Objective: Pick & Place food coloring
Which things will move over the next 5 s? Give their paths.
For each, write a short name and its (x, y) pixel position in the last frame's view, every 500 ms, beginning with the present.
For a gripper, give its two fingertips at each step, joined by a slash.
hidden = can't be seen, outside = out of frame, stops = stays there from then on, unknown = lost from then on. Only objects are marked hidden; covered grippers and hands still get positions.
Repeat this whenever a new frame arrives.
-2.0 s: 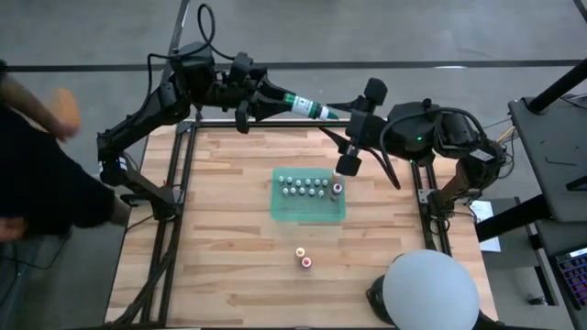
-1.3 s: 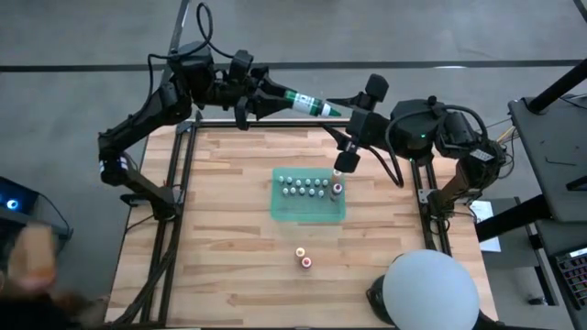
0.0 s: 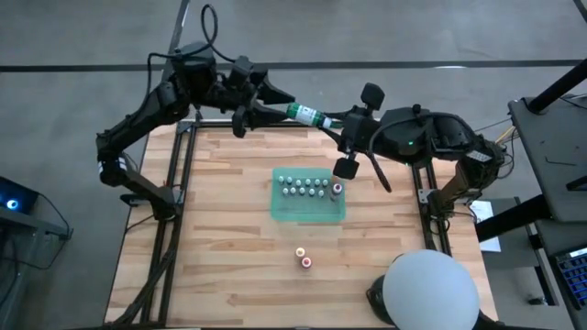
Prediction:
green food coloring bottle: (311, 116) (310, 133) (307, 152) (311, 183) (312, 195) hidden hidden hidden hidden hidden hidden
robot's left gripper: (294, 100)/(289, 114) (261, 90)/(257, 108) (249, 104)/(245, 123) (247, 105)/(243, 125) (247, 107)/(243, 126) (247, 106)/(244, 126) (249, 110)/(245, 129) stops
robot's right gripper: (323, 124)/(326, 115) (319, 139)/(322, 131) (316, 157)/(318, 151) (325, 184)/(326, 178) (325, 196)/(326, 190) (325, 202)/(326, 196) (333, 203)/(335, 198) (340, 206)/(341, 201) (340, 205)/(342, 199) (336, 205)/(337, 199) (332, 188)/(328, 184)

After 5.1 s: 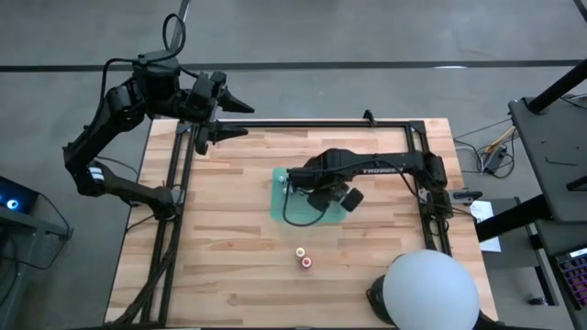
robot's left gripper: (253, 111)/(250, 130) (253, 111)/(250, 130) (253, 112)/(250, 130) (253, 112)/(250, 130) (253, 112)/(250, 130) (253, 112)/(250, 130) (253, 112)/(250, 130) (253, 112)/(250, 130) (253, 115)/(250, 133) (249, 126)/(247, 135) (241, 143)/(241, 143)
robot's right gripper: (333, 190)/(328, 186) (336, 195)/(331, 191) (339, 201)/(333, 197) (340, 200)/(335, 197) (342, 201)/(337, 198) (343, 202)/(335, 197) (340, 202)/(331, 196) (327, 202)/(319, 194) (317, 201)/(315, 195) (323, 197)/(323, 197) (327, 209)/(327, 209)

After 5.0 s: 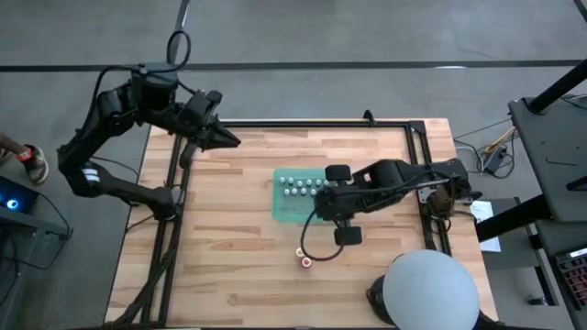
robot's left gripper: (241, 143)/(241, 143) (234, 154)/(234, 154) (242, 159)/(242, 159) (252, 177)/(252, 177) (266, 211)/(266, 211) (275, 230)/(274, 231) (282, 232)/(279, 239) (278, 242)/(273, 251) (278, 241)/(274, 249) (282, 235)/(273, 251) (286, 229)/(276, 245)
robot's right gripper: (327, 209)/(327, 209) (327, 202)/(327, 202) (320, 209)/(320, 209) (325, 214)/(325, 214) (326, 214)/(326, 214) (338, 211)/(338, 211) (356, 208)/(356, 208) stops

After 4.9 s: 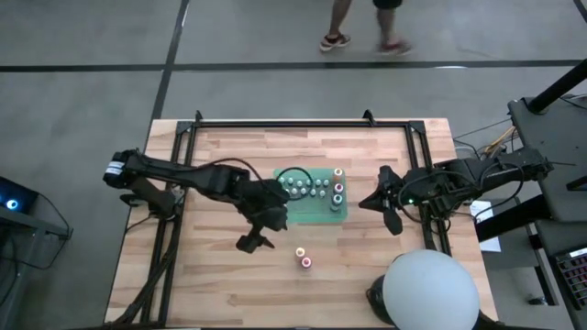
robot's left gripper: (286, 230)/(276, 247) (296, 230)/(284, 246) (300, 238)/(288, 253) (307, 242)/(294, 257) (308, 249)/(295, 263) (309, 247)/(297, 261) (309, 246)/(298, 259) (308, 244)/(299, 255) (304, 247)/(295, 257) stops

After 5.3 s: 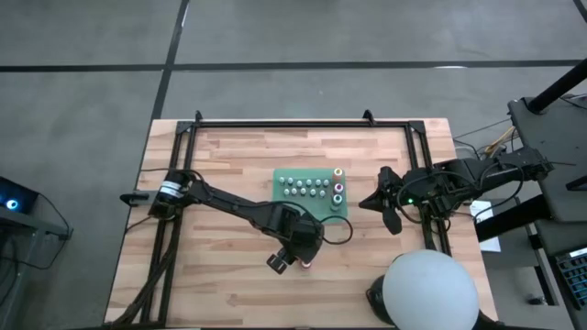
robot's left gripper: (305, 250)/(299, 258) (303, 252)/(299, 257) (311, 232)/(307, 237) (321, 198)/(319, 204) (319, 189)/(316, 195) (311, 188)/(310, 193) (307, 192)/(306, 198) (307, 195)/(306, 201) (307, 194)/(307, 200) (302, 192)/(301, 197) (300, 188)/(299, 194)

